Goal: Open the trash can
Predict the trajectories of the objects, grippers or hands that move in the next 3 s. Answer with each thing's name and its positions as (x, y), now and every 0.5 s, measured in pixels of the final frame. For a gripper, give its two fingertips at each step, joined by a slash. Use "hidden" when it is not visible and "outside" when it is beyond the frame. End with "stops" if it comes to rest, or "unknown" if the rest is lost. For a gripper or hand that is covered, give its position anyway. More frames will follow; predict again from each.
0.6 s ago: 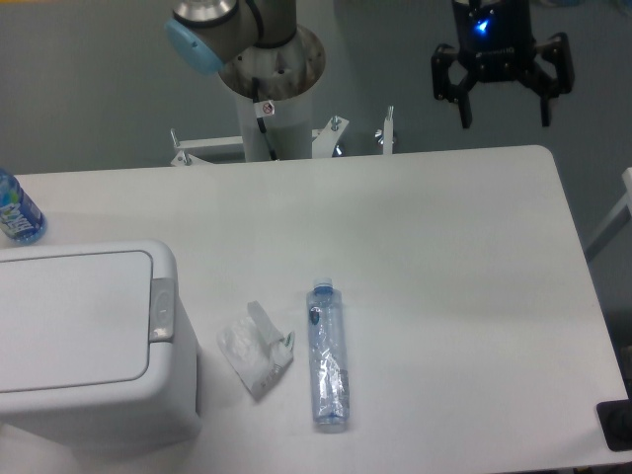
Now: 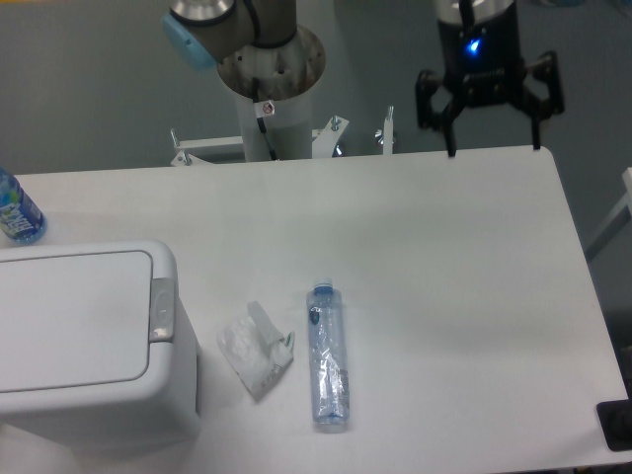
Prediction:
gripper: (539, 141)/(461, 148) (464, 220)/(384, 231) (337, 298)/(256, 299) (276, 324)/(195, 319) (258, 326)/(178, 320) (252, 326)/(173, 320) (252, 327)/(173, 320)

